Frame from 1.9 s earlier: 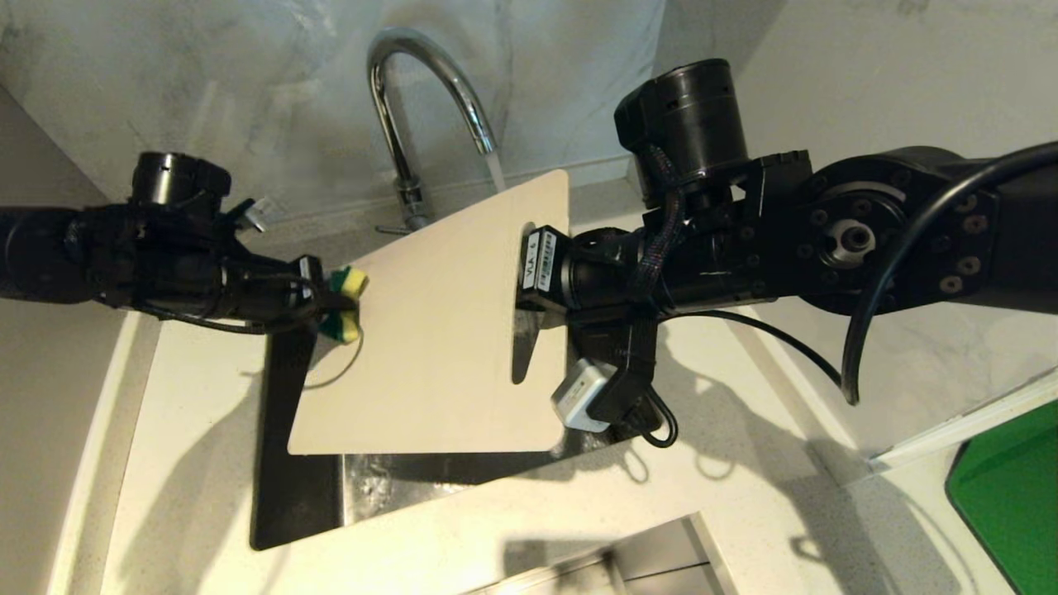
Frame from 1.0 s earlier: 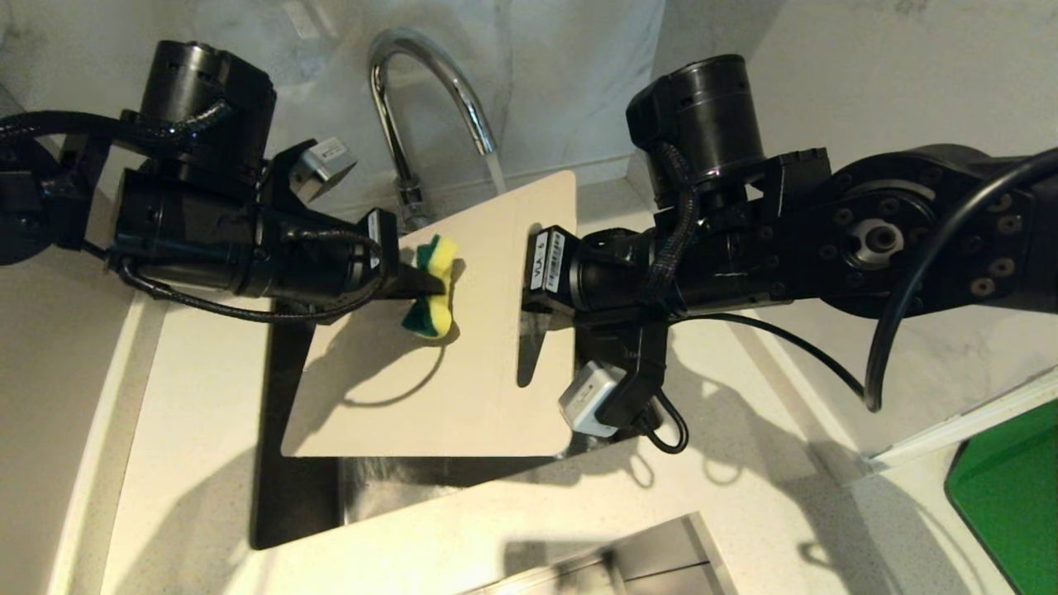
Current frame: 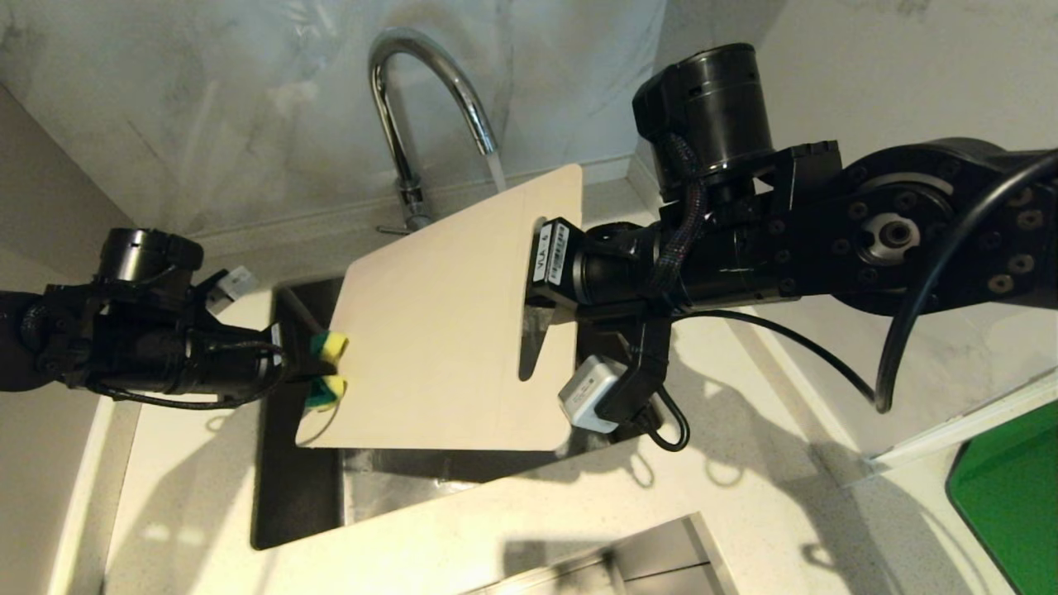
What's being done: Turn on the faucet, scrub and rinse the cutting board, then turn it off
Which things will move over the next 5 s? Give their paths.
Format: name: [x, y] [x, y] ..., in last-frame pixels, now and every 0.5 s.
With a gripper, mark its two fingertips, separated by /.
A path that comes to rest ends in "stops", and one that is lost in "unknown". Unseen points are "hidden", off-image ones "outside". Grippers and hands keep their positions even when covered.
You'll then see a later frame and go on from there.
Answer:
beige cutting board: [455, 327] [453, 324] [452, 320] [454, 322] [459, 327] [464, 331] [470, 342] [486, 365] [544, 381] [616, 402] [694, 418]
yellow and green sponge: [326, 369] [340, 368] [355, 367] [337, 367] [298, 368] [259, 368] [230, 335] [225, 327] [219, 332] stops
robot's left gripper: [327, 379]/[328, 378] [296, 376]/[297, 376] [334, 364]/[335, 364] [342, 399]/[343, 398] [281, 421]/[282, 421] [261, 392]/[263, 391] [232, 341]/[234, 340] [230, 337]/[231, 337] [227, 342]/[228, 342] stops
robot's right gripper: [528, 298]/[522, 294] [529, 297]/[523, 294] [531, 294]/[524, 291] [536, 286]/[529, 282] [545, 285]/[538, 281] [546, 299]/[540, 295] [555, 315]/[548, 311] [580, 341]/[574, 337] [642, 360]/[637, 355] [715, 384]/[710, 378] [795, 420]/[791, 412]

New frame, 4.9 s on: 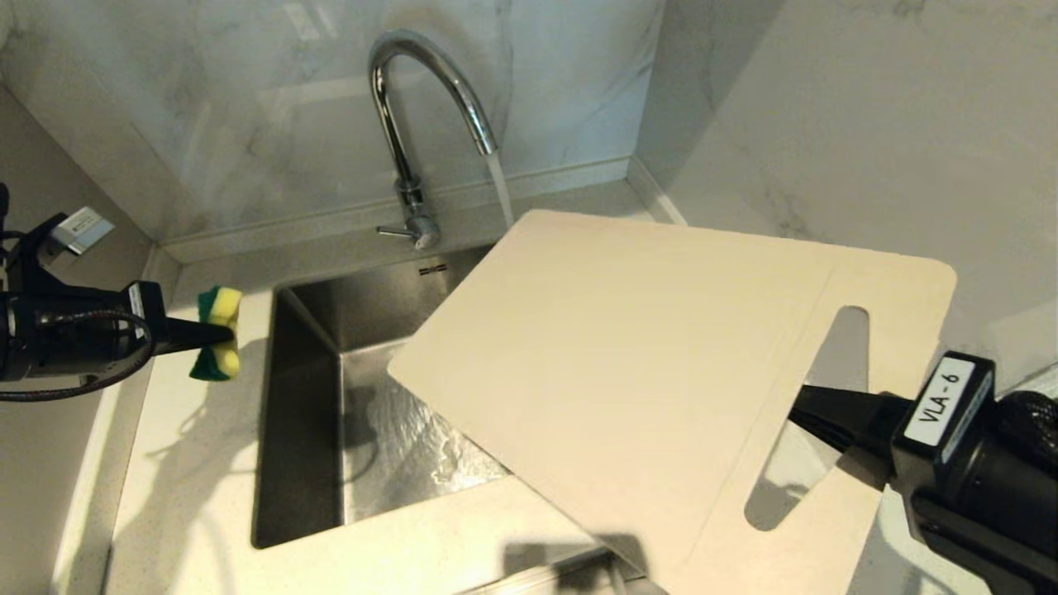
beige cutting board: [679, 416] [735, 420] [786, 430] [815, 449] [817, 456] [803, 470] [786, 471] [755, 472] [719, 473] [698, 475] [678, 477]
yellow and green sponge: [217, 334] [219, 331] [226, 331] [238, 337] [249, 337] [261, 337] [267, 333] [274, 336] [287, 334] [299, 334] [311, 334]
robot's left gripper: [223, 344]/[224, 343] [226, 341]/[227, 341] [232, 342]/[233, 341] [245, 348]/[247, 348] [253, 348]/[254, 347] [266, 348]/[267, 347] [271, 342]/[272, 341] [275, 342]/[276, 341] [293, 338]/[294, 338] [306, 342]/[307, 341] [315, 342]/[316, 341]
robot's right gripper: [779, 400]/[775, 392] [822, 448]/[819, 439] [863, 447]/[860, 438] [886, 466]/[884, 456] [873, 468]/[872, 458] [861, 489]/[859, 479] [848, 495]/[845, 485] [817, 523]/[813, 512] [771, 584]/[766, 566] outside outside

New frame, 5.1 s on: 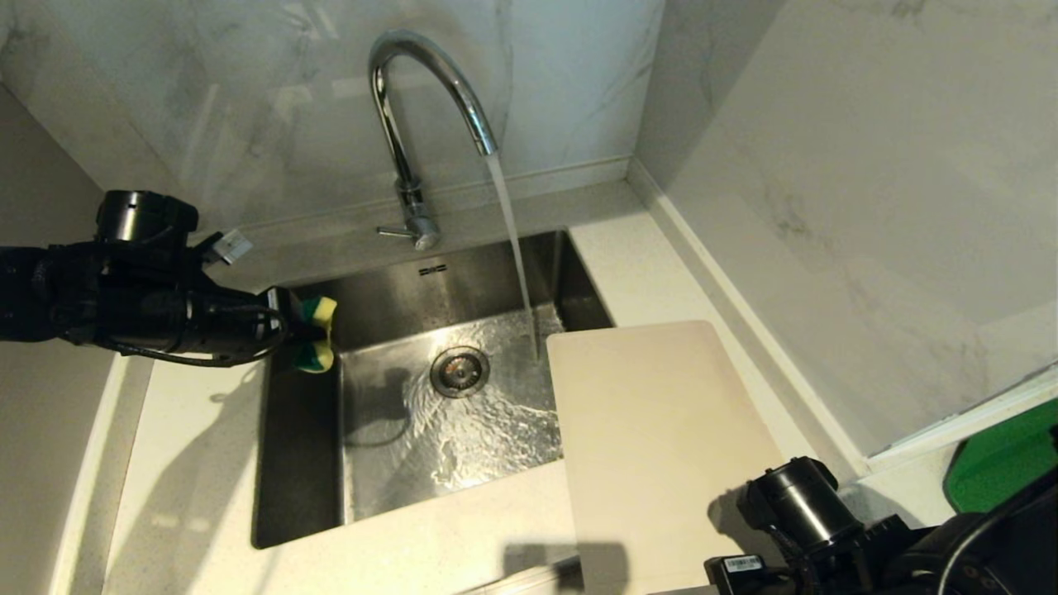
yellow and green sponge: [314, 334] [320, 335] [324, 336] [325, 334] [321, 332] [314, 323] [293, 314] [282, 313] [271, 312] [276, 314] [281, 316]
robot's left gripper: [318, 341]/[319, 341] [325, 342]/[326, 342] [327, 343]/[328, 342] [329, 343]/[330, 342] [326, 339]/[327, 339] [319, 333]/[321, 332] [296, 322]/[297, 322] [281, 323]/[282, 323] [276, 322]/[277, 322] [283, 326]/[284, 326] [285, 325]/[287, 325]
robot's right gripper: outside outside outside outside outside/[689, 590] outside/[699, 579] outside/[700, 538] [683, 524]/[709, 416] [702, 386]/[765, 314] [713, 313]/[794, 279] [743, 288]/[837, 267]

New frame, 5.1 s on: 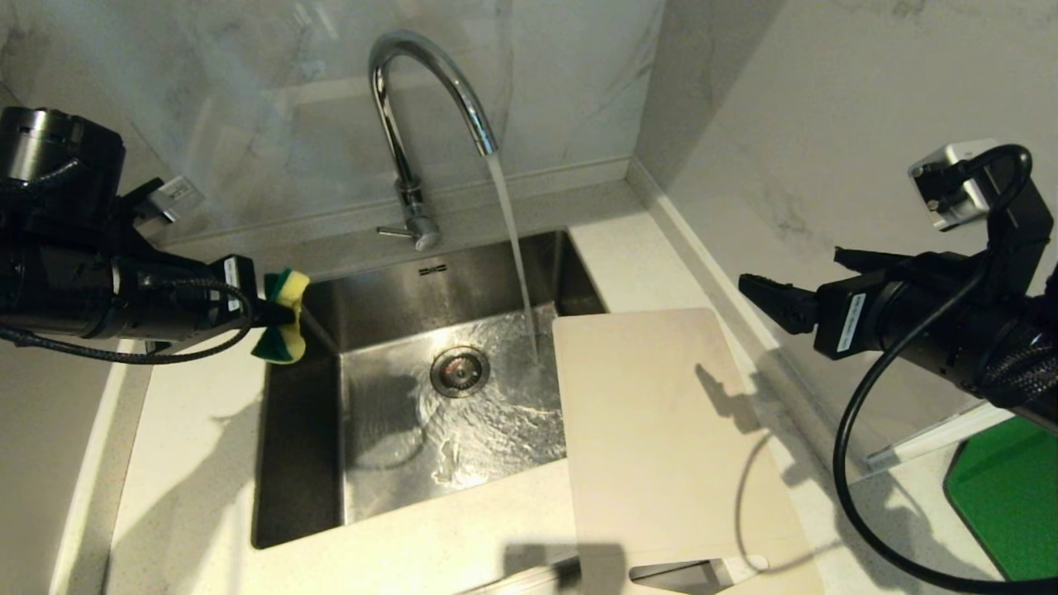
robot's right gripper: [744, 287]/[838, 266] [746, 286]/[840, 271] [751, 287]/[842, 274] [787, 276]/[817, 272] [834, 251]/[836, 251] [941, 246]/[943, 246] [1054, 326]/[1056, 325] outside outside outside outside

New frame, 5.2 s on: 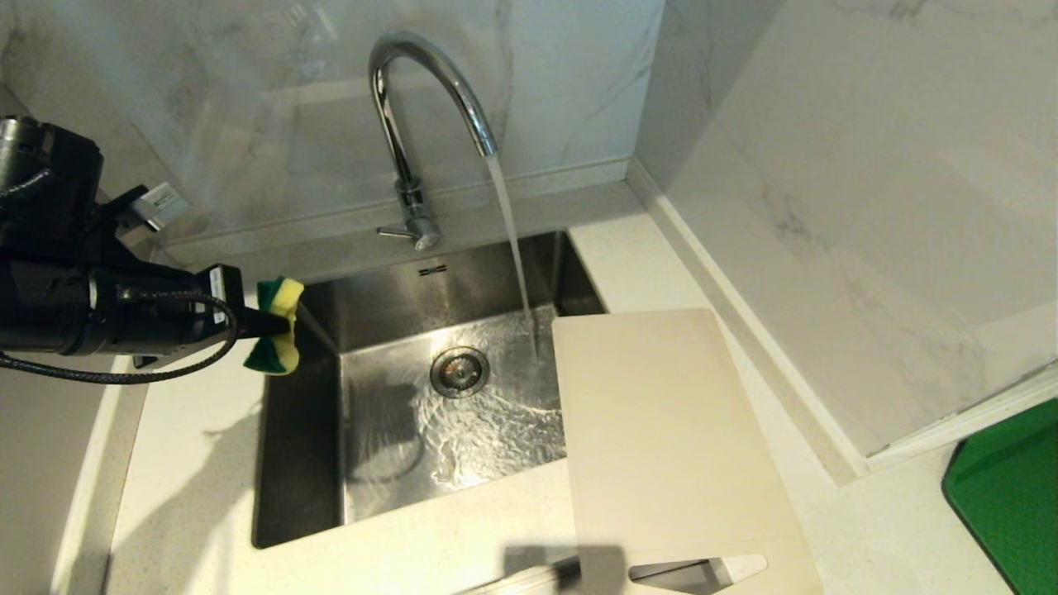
yellow and green sponge: [274, 326] [250, 365] [209, 412] [185, 452] [187, 475] stops
robot's left gripper: [280, 336]/[281, 335] [258, 373]/[259, 373] [200, 422]/[201, 422] [189, 465]/[190, 465] [183, 483]/[193, 481] [149, 481]/[209, 467] [177, 417]/[179, 416] [276, 305]/[277, 304] [360, 234]/[361, 233] [400, 212]/[401, 211] [420, 227]/[420, 227]

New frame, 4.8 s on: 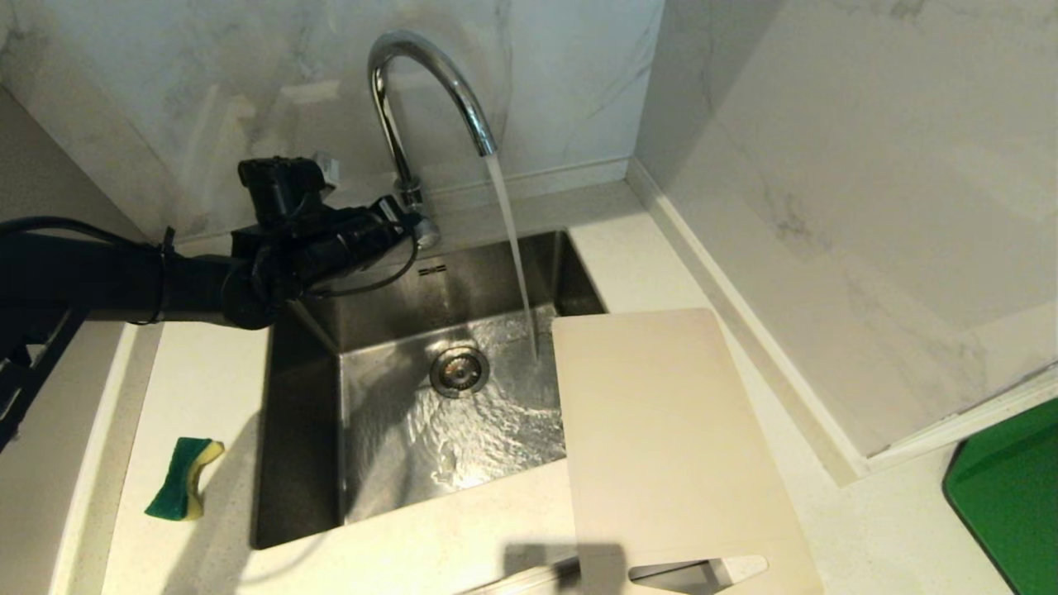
robot's left gripper: [417, 222]/[418, 222] [414, 225]/[415, 224] [403, 222]/[404, 222] [391, 226]/[392, 225] [396, 218]/[397, 217] [377, 204]/[377, 203] [179, 229]/[181, 229] [106, 294]/[107, 293] [52, 383]/[54, 383] [17, 447]/[19, 447] [76, 522]/[77, 522]

